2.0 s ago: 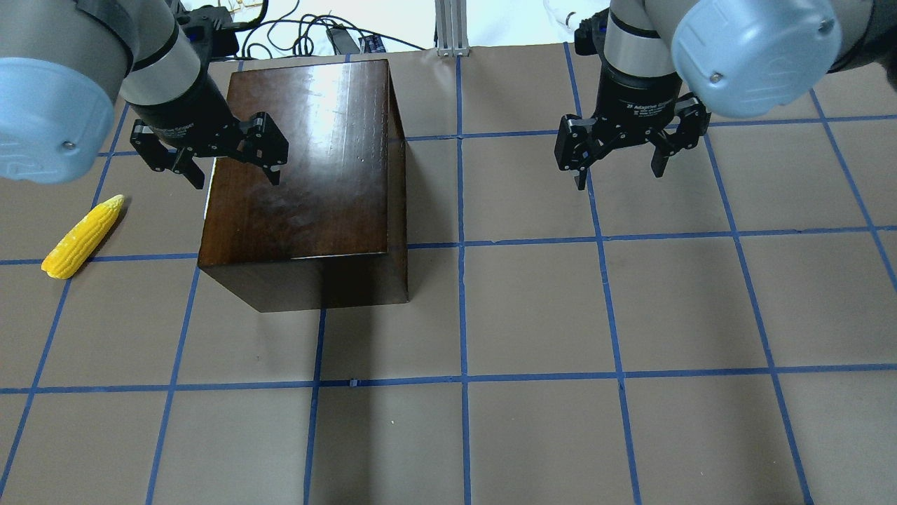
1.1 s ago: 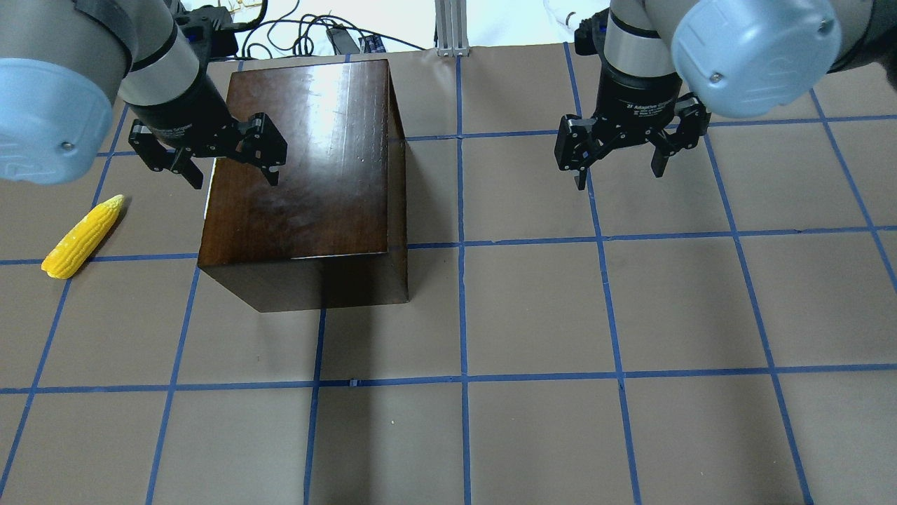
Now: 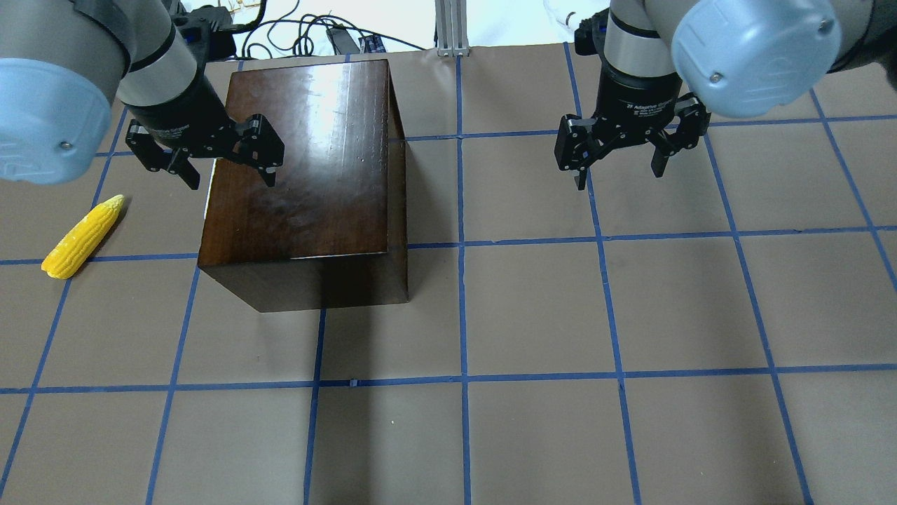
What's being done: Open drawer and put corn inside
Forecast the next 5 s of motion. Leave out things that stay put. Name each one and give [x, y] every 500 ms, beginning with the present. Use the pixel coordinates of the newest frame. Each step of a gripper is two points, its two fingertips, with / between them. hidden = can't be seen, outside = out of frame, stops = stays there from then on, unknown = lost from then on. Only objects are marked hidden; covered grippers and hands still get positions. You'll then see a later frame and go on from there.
robot's left gripper: [200, 183]/[270, 180] [203, 183]/[272, 179] [202, 183]/[271, 179] [203, 180]/[271, 177] [203, 179]/[271, 175] [201, 181]/[270, 177] [203, 172]/[271, 169] [203, 167]/[271, 164] [204, 163]/[271, 160] stops

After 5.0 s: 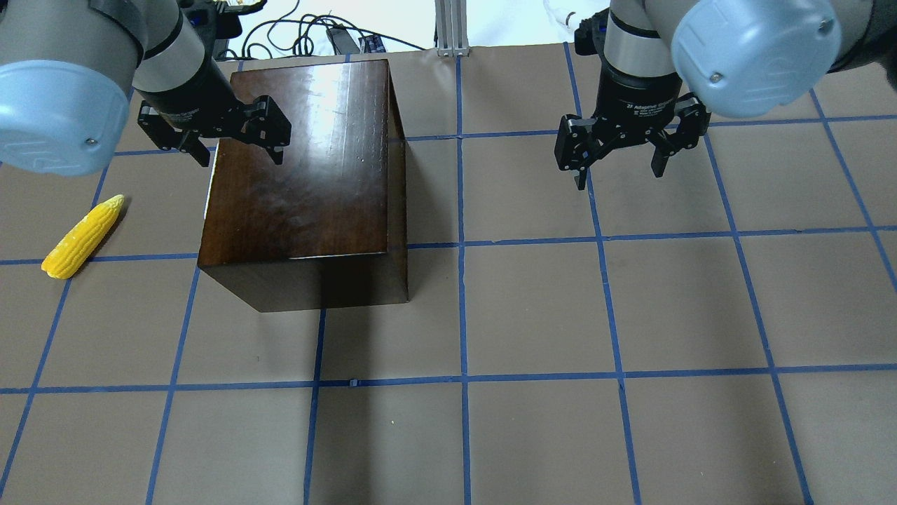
robot's left gripper: [210, 164]/[278, 162] [224, 178]/[292, 174] [226, 184]/[293, 180] [212, 179]/[279, 175] [169, 162]/[235, 157] [122, 157]/[184, 152] [104, 168]/[158, 163] [111, 178]/[161, 170] [138, 180]/[183, 168] [153, 187]/[195, 174] [166, 192]/[206, 175]

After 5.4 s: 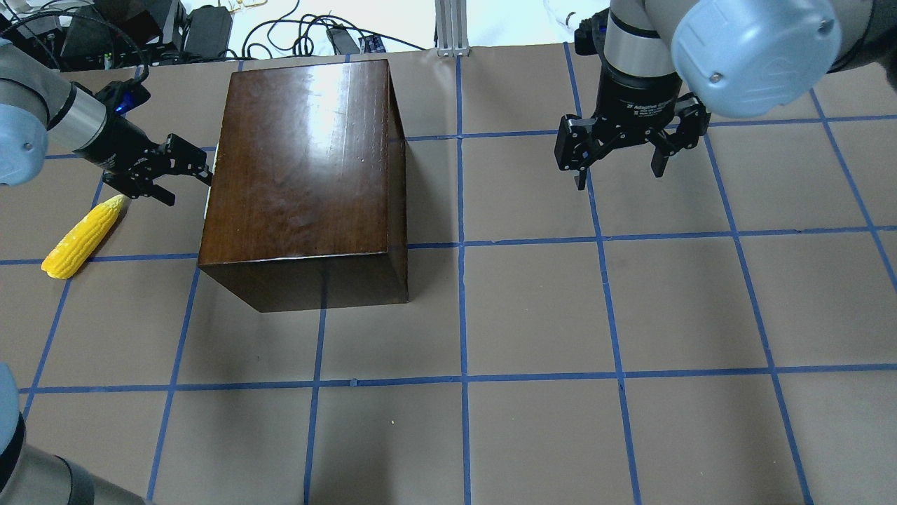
wooden drawer with white handle: [283, 185] [283, 185] [283, 185] [283, 185] [279, 185] [270, 186] [257, 187] [246, 188] [235, 189] [224, 190] [214, 191]
robot's left gripper: [175, 199]/[215, 183] [181, 206]/[220, 189] [183, 209]/[222, 192] [182, 209]/[221, 193] [176, 207]/[215, 192] [168, 207]/[207, 191] [156, 209]/[195, 193] [143, 208]/[183, 194] [131, 211]/[171, 197] [119, 210]/[159, 198] [106, 209]/[148, 199]

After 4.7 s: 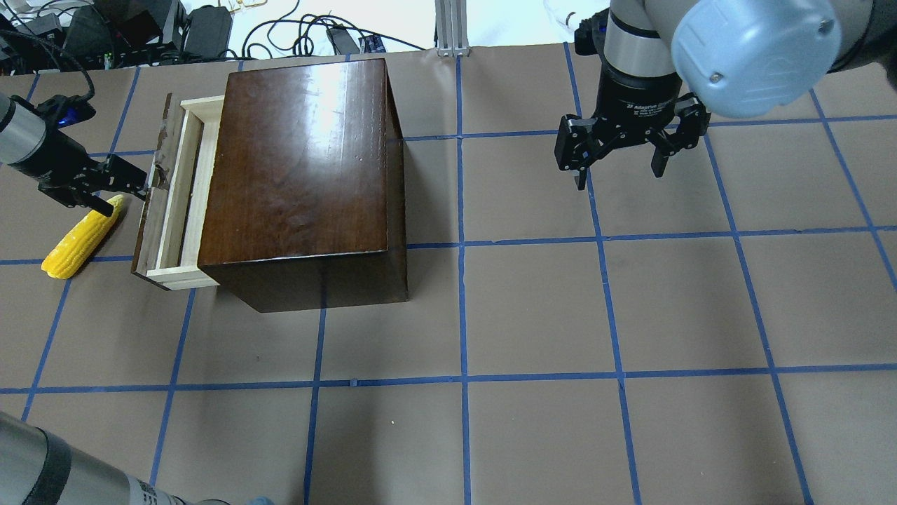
wooden drawer with white handle: [219, 191] [210, 191] [204, 192] [199, 193] stops
robot's left gripper: [113, 211]/[154, 201] [104, 207]/[145, 198] [97, 207]/[139, 199] [93, 207]/[134, 200] [86, 207]/[127, 201] [50, 190]/[96, 187] [29, 193]/[71, 201] [39, 205]/[74, 223] [48, 229]/[79, 248] [55, 236]/[86, 254] [64, 246]/[80, 256]

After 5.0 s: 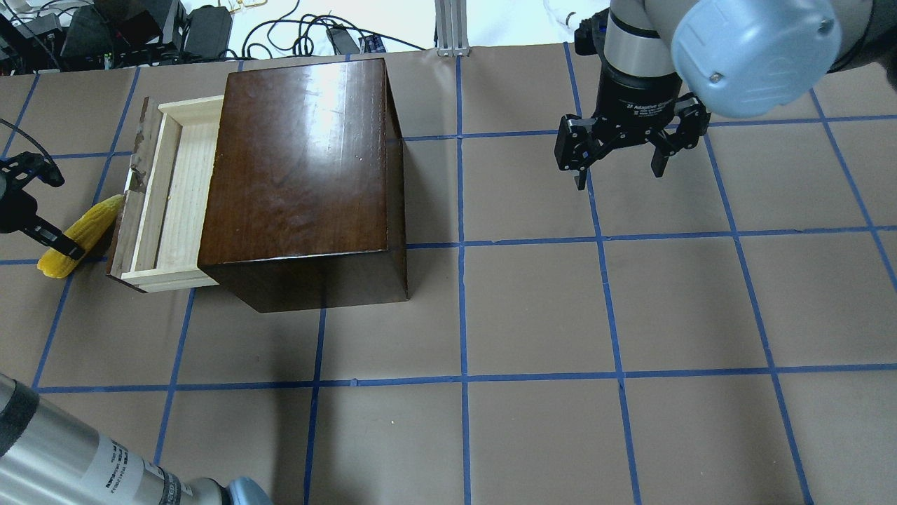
yellow corn cob: [78, 237] [63, 219] [39, 165] [71, 124] [125, 131] [160, 150] [180, 159] [188, 169] [195, 179] stops
robot's left gripper: [64, 246]/[79, 255] [39, 221]/[55, 230] [12, 177]/[31, 180] [56, 139]/[73, 139] [127, 152]/[143, 148] [155, 166]/[169, 162] [175, 173]/[188, 170] [180, 183]/[200, 179] [172, 187]/[210, 179] [152, 171]/[200, 161] [123, 135]/[181, 128]

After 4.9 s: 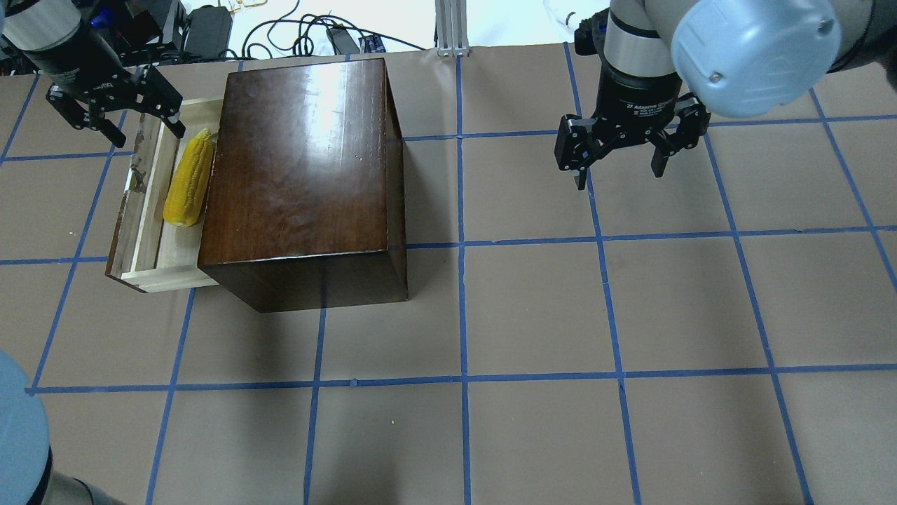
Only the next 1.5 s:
robot's left gripper: [127, 146]/[182, 137] [155, 112]/[221, 113] [202, 140]/[272, 140] [202, 177]/[273, 176]

